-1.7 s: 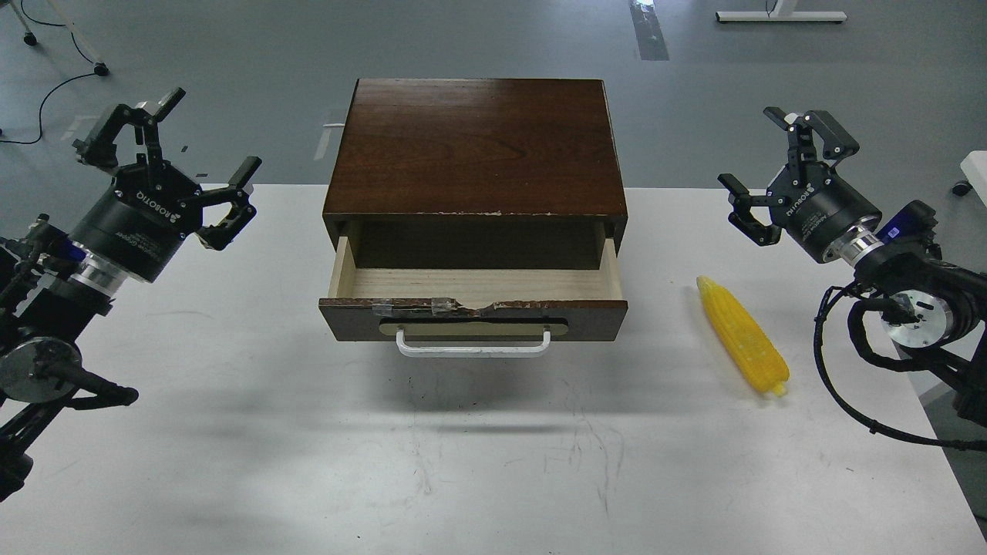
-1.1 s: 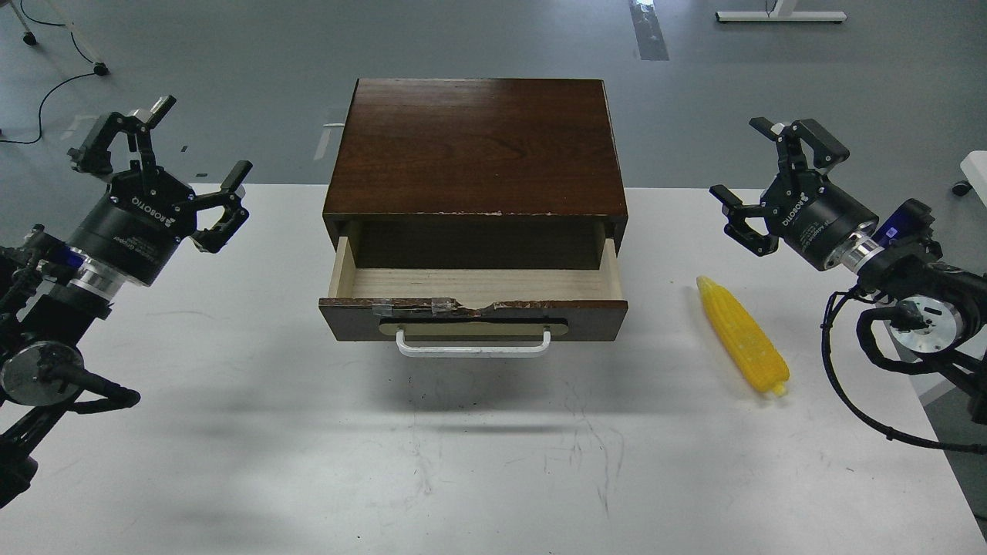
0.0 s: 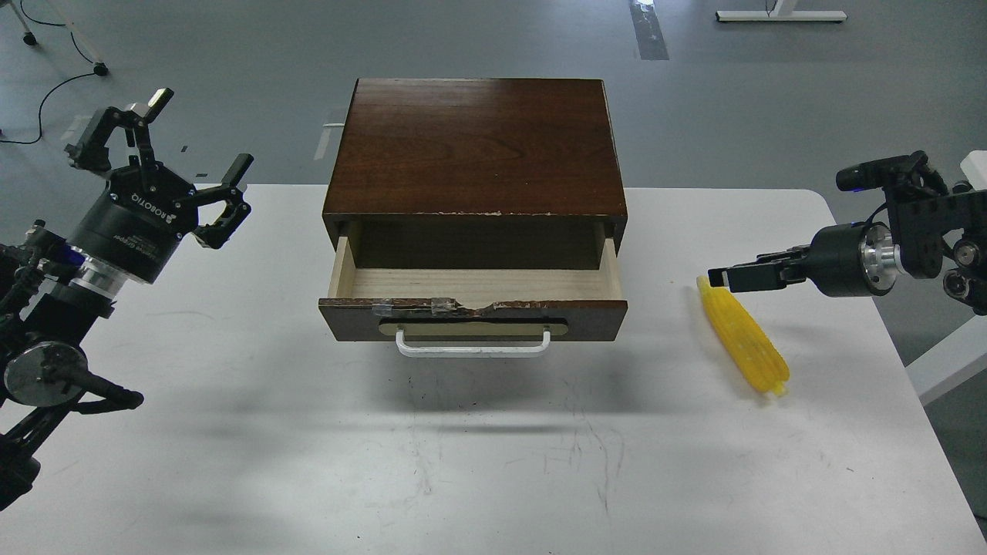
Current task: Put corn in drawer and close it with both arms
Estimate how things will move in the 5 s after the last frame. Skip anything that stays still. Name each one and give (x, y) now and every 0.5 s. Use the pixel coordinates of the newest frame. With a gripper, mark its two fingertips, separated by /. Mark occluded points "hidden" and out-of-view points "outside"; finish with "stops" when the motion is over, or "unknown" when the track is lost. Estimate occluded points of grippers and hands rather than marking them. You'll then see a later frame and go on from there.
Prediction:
yellow corn cob: (743, 336) (743, 336) (742, 335) (729, 282) (605, 113) (492, 158) (462, 226) (468, 252) (480, 271) (487, 284) (487, 284)
robot's right gripper: (718, 281)/(763, 268) (734, 324)/(778, 298) (744, 352)/(774, 331) (754, 327)/(754, 327) (669, 95)/(669, 95) (526, 192)/(527, 191) (507, 247)/(508, 240) (514, 285)/(520, 238) (510, 267)/(522, 201) (511, 64)/(561, 56) (732, 42)/(713, 105)

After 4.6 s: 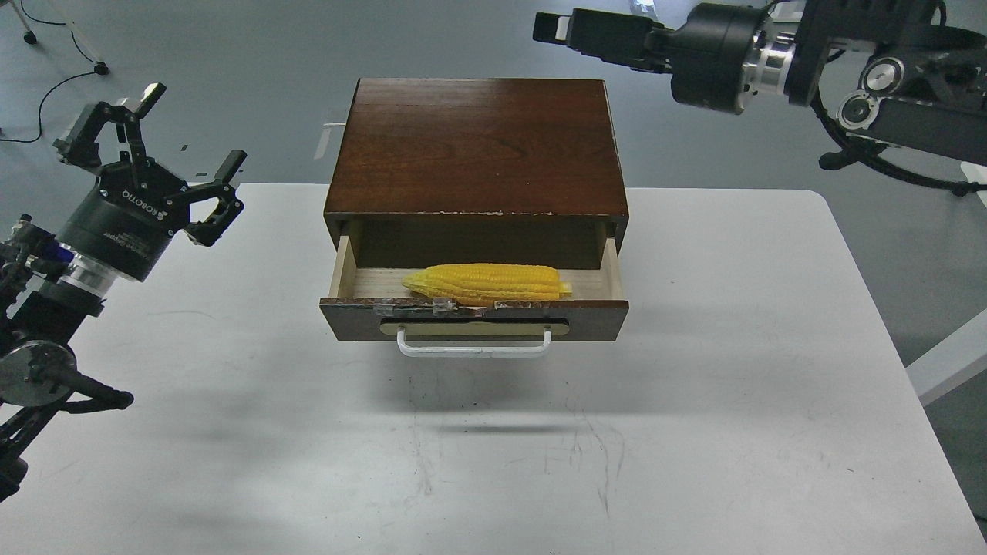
robot's left gripper: (150, 81)/(231, 141) (175, 101)/(250, 160) (192, 113)/(251, 175) (408, 130)/(402, 147) (527, 390)/(503, 333) (520, 450)/(520, 450) (491, 415)/(491, 415) (484, 376)/(484, 376) (472, 367)/(472, 367) (466, 352)/(466, 352) (462, 341)/(462, 341)
robot's right gripper: (563, 17)/(600, 44) (757, 74)/(727, 136) (722, 152)/(688, 209) (722, 155)/(688, 212) (729, 162)/(695, 218) (725, 173)/(693, 229) (724, 176)/(692, 231) (722, 183)/(691, 238) (721, 189)/(690, 244) (720, 193)/(689, 248) (718, 198)/(687, 253)

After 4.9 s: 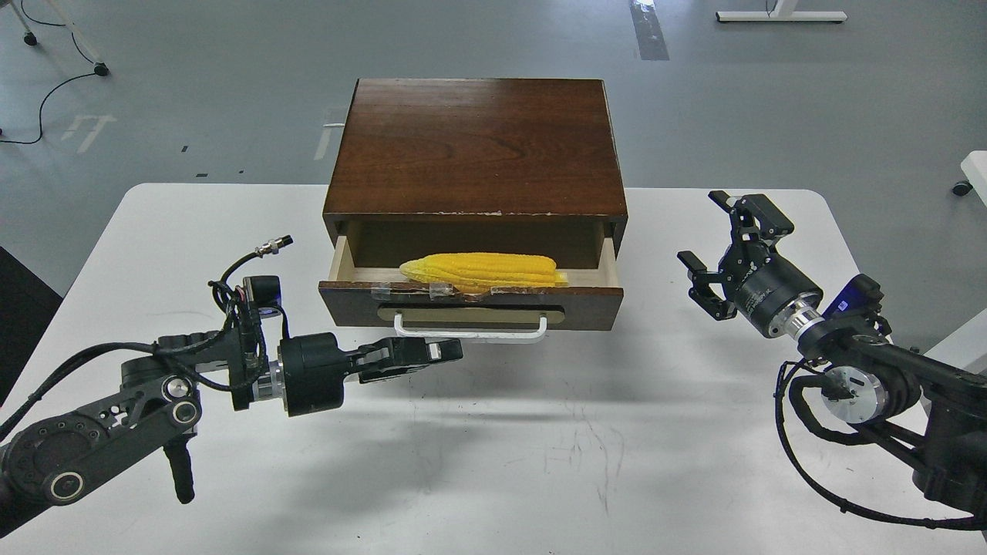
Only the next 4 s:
yellow corn cob: (484, 273) (484, 264) (484, 251) hidden hidden hidden hidden hidden hidden
wooden drawer with white handle: (472, 279) (472, 273) (472, 264) (473, 257) (473, 250) (474, 244) stops
robot's left gripper: (464, 344)/(464, 344) (453, 331)/(453, 331) (447, 315)/(447, 315) (440, 302)/(440, 302) (443, 287)/(443, 287) (434, 276)/(434, 276) (436, 268)/(436, 268) (417, 280)/(411, 291) (266, 142)/(304, 206)
robot's right gripper: (718, 197)/(687, 252) (717, 204)/(687, 258) (720, 207)/(689, 261) (721, 213)/(690, 266) stops

